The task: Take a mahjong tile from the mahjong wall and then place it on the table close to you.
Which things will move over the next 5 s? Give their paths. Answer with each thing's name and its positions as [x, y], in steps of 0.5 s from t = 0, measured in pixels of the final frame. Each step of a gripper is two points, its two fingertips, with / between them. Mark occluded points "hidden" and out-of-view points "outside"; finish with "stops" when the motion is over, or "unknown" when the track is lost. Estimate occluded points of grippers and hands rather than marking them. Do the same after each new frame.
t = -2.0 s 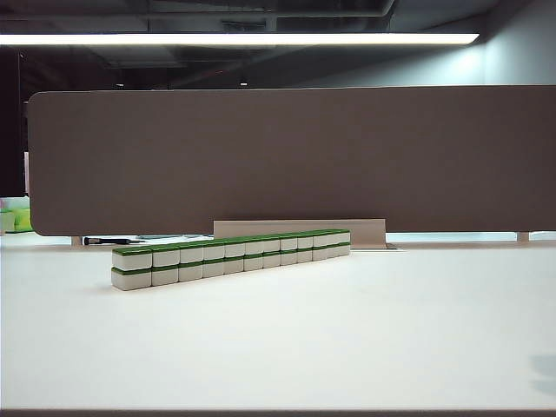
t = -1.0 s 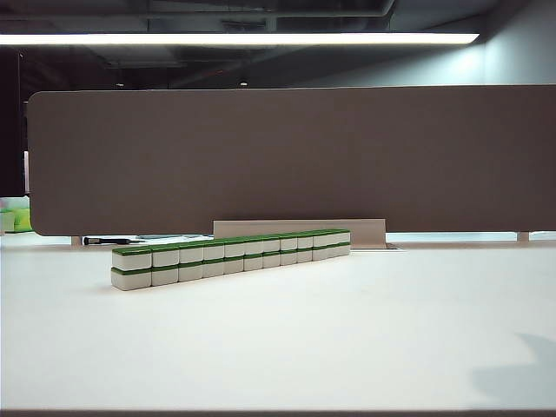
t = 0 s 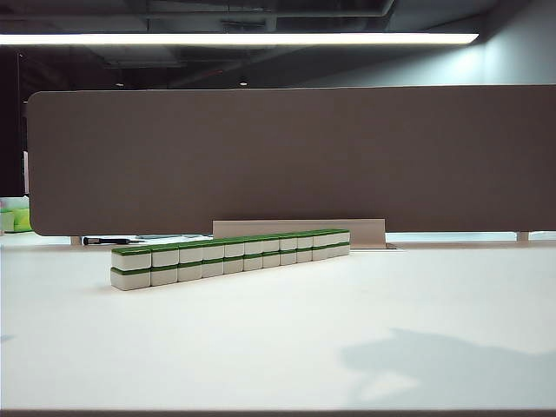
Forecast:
robot's left gripper: outside outside [72, 86]/[72, 86] [84, 106]/[84, 106] [98, 123]/[98, 123] [110, 136]/[110, 136] [127, 154]/[127, 154] [153, 183]/[153, 183] [142, 200]/[143, 200] [118, 207]/[144, 207] [121, 216]/[145, 217]

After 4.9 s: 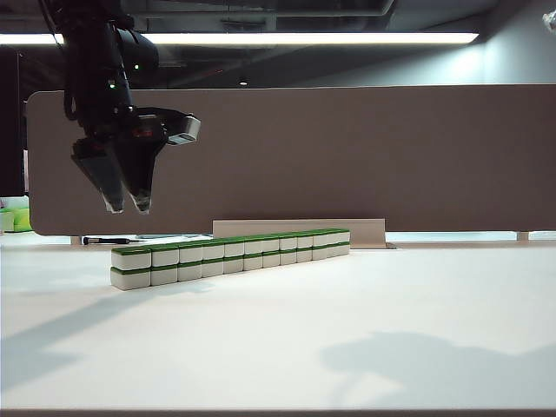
green and white mahjong tile: [131, 258] [131, 258] [131, 258] [130, 258] [130, 258] [130, 259] [128, 253] [123, 233] [158, 206] [251, 199] [339, 220]
green and white mahjong tile: [131, 278] [131, 278] [131, 278] [131, 278] [131, 278] [130, 278] [128, 272] [123, 252] [159, 225] [254, 218] [343, 244]
robot's left gripper: [120, 210]/[145, 211] [117, 252]/[141, 252] [118, 275]/[141, 279] [125, 275]/[144, 279] [125, 277]/[143, 281] [124, 282]/[140, 285] [123, 282]/[137, 284] [117, 260]/[131, 260] [153, 227]/[169, 226] [243, 221]/[258, 222] [338, 243]/[353, 247]

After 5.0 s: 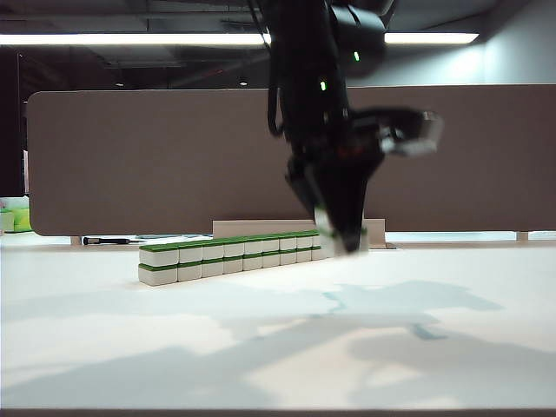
green and white mahjong tile: [340, 221] [353, 256] [390, 285] [395, 288] stops
green and white mahjong tile: [344, 244] [358, 279] [396, 314] [400, 318] stops
robot's left gripper: [338, 244]/[352, 248] [354, 278]/[368, 286] [396, 314]/[413, 324] [396, 317]/[420, 332] [386, 309]/[415, 329] [332, 289]/[350, 309] [255, 260]/[280, 280] [203, 202]/[237, 213] [167, 197]/[203, 199] [155, 211]/[188, 211] [154, 229]/[183, 235]
robot's right gripper: outside outside outside outside outside outside outside outside [551, 23]/[551, 23] [554, 43]/[554, 43] outside

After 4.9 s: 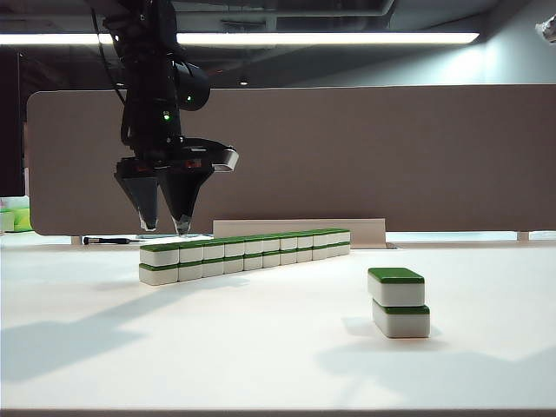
green and white mahjong tile: [160, 255] [160, 255] [160, 255] [160, 255] [160, 255] [158, 255] [154, 256] [153, 248] [172, 193] [233, 175] [268, 199]
green and white mahjong tile: [159, 274] [159, 274] [159, 274] [159, 274] [159, 274] [158, 274] [153, 275] [152, 267] [174, 211] [235, 195] [270, 222]
robot's left gripper: [153, 229]/[183, 235] [154, 245]/[183, 251] [154, 264]/[177, 270] [151, 276]/[174, 282] [152, 278]/[171, 283] [152, 282]/[168, 286] [145, 283]/[158, 287] [140, 278]/[154, 280] [148, 216]/[164, 217] [215, 204]/[227, 204] [288, 211]/[298, 209]
robot's right gripper: [554, 43]/[554, 43] outside outside outside outside outside outside outside outside outside outside

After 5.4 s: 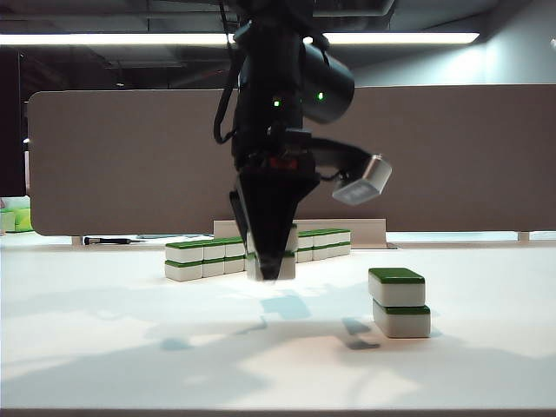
green and white mahjong tile: [272, 238] [297, 241] [315, 250] [326, 268] [335, 276] [336, 279] [339, 281] [341, 282] [336, 284] stops
green and white mahjong tile: [271, 265] [297, 268] [316, 279] [328, 298] [338, 308] [338, 311] [341, 313] [343, 313] [338, 315] stops
robot's left gripper: [267, 273]/[274, 273] [302, 277]/[309, 280] [315, 284]/[320, 286] [327, 299]/[333, 303] [333, 316]/[340, 320] [336, 325]/[344, 328] [340, 325]/[348, 329] [337, 321]/[344, 328] [328, 325]/[337, 334] [287, 331]/[294, 338] [278, 317]/[285, 331]

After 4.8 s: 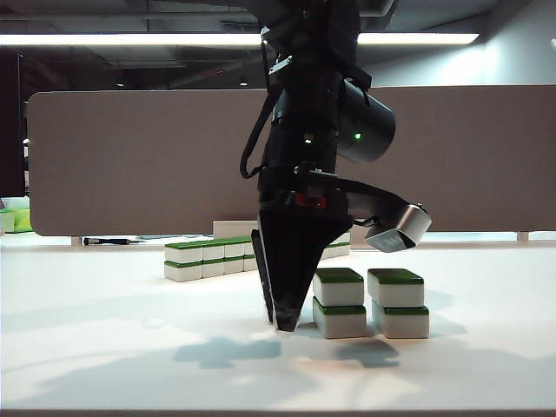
robot's left gripper: [280, 329]/[288, 338] [289, 299]/[300, 314] [274, 253]/[283, 268] [258, 199]/[269, 206] [215, 110]/[219, 109] [168, 39]/[172, 37] [141, 16]/[145, 15] [168, 4]/[173, 4] outside [78, 29]/[84, 29] outside

